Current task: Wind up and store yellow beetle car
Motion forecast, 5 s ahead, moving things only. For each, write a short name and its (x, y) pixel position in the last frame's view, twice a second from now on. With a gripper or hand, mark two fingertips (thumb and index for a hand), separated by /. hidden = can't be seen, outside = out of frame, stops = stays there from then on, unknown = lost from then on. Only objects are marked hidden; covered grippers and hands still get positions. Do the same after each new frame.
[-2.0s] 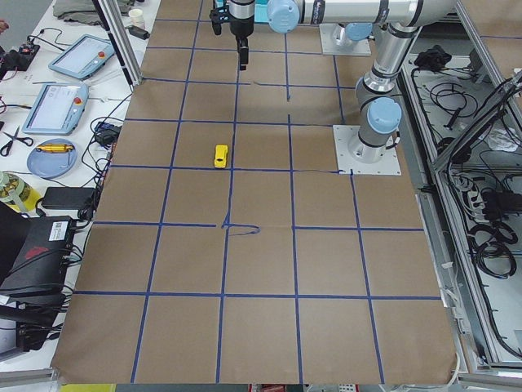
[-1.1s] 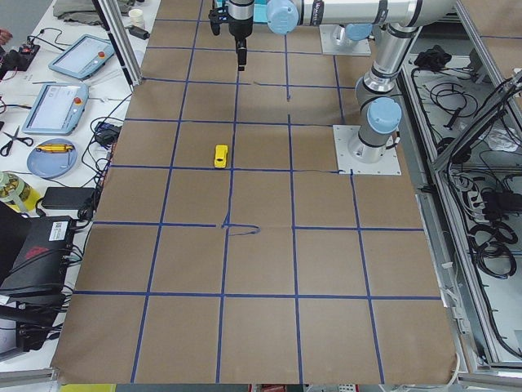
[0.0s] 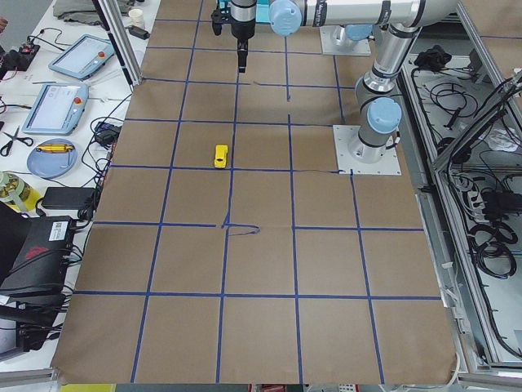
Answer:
human hand: (5, 20)/(7, 24) (8, 30)/(10, 34) (11, 39)/(13, 45) (12, 44)/(15, 51) outside outside outside outside outside outside outside
robot's left gripper: (242, 73)/(242, 56) (243, 73)/(240, 56) (243, 73)/(240, 56) (242, 75)/(238, 58) (232, 103)/(225, 85) (228, 133)/(216, 118) (233, 145)/(214, 137) (232, 149)/(211, 145) (231, 152)/(210, 150) stops

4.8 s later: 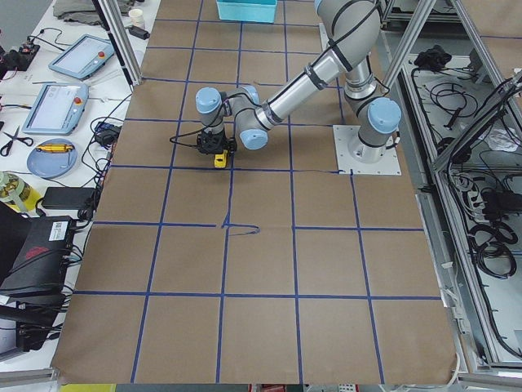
yellow toy beetle car: (221, 156) (221, 156) (221, 156) (221, 156) (221, 157) (220, 158) (220, 160) (220, 163) (220, 165) (220, 167) (220, 170)
robot's left gripper: (230, 155)/(209, 154) (230, 154)/(209, 153) (230, 155)/(210, 153) (226, 155)/(215, 155) (226, 155)/(216, 155) (226, 157)/(216, 157) (227, 160)/(216, 160) (227, 163)/(216, 163) (226, 164)/(216, 163) (226, 166)/(216, 166) (226, 169)/(216, 168)

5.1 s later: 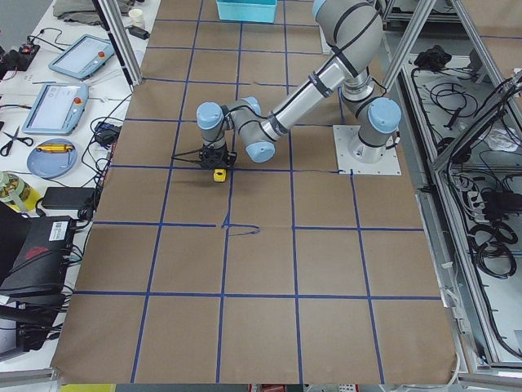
yellow toy beetle car: (220, 170) (220, 171) (220, 173) (220, 176) (221, 174) (222, 165) (224, 156) (226, 140) (231, 106) (235, 72) (237, 61)
robot's left gripper: (226, 169)/(216, 168) (226, 170)/(216, 169) (226, 171)/(216, 170) (226, 173)/(216, 172) (227, 176)/(216, 176) (227, 177)/(216, 176) (233, 179)/(214, 179) (233, 179)/(211, 178) (233, 179)/(211, 178) (229, 175)/(207, 173) (222, 140)/(200, 133)

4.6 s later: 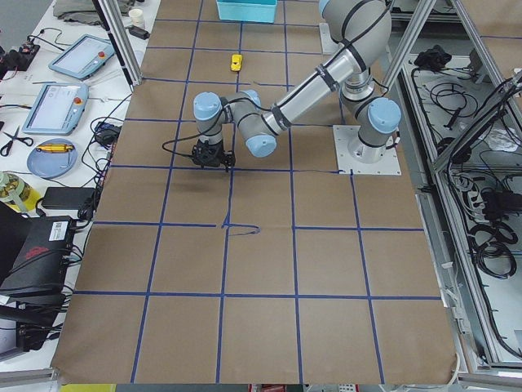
yellow toy beetle car: (237, 62) (237, 60) (237, 59) (237, 58) (237, 58) (237, 58) (237, 58) (237, 58) (237, 58) (235, 52) (233, 45)
robot's left gripper: (226, 169)/(204, 166) (221, 128)/(200, 119) (226, 92)/(211, 78) (239, 76)/(231, 61) (239, 70)/(238, 54) (240, 68)/(239, 53) (243, 67)/(242, 51) stops
robot's right gripper: outside outside (242, 6)/outside (242, 18)/(231, 9) (243, 34)/(228, 28) (245, 50)/(229, 45) (247, 57)/(231, 53) (246, 59)/(229, 55) (246, 60)/(230, 57) (244, 60)/(233, 58) (239, 53)/(231, 51)

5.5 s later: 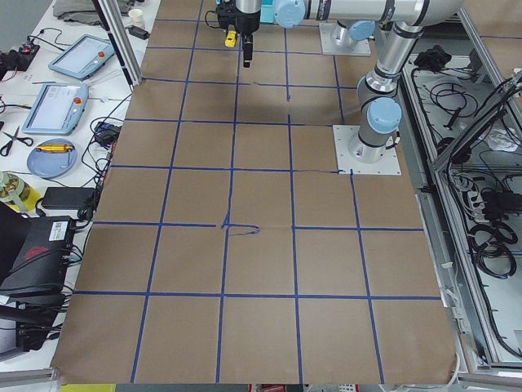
robot's right gripper: (231, 23)/(223, 20) outside outside outside (249, 0)/(241, 1) (250, 2)/(241, 3) outside outside outside outside outside

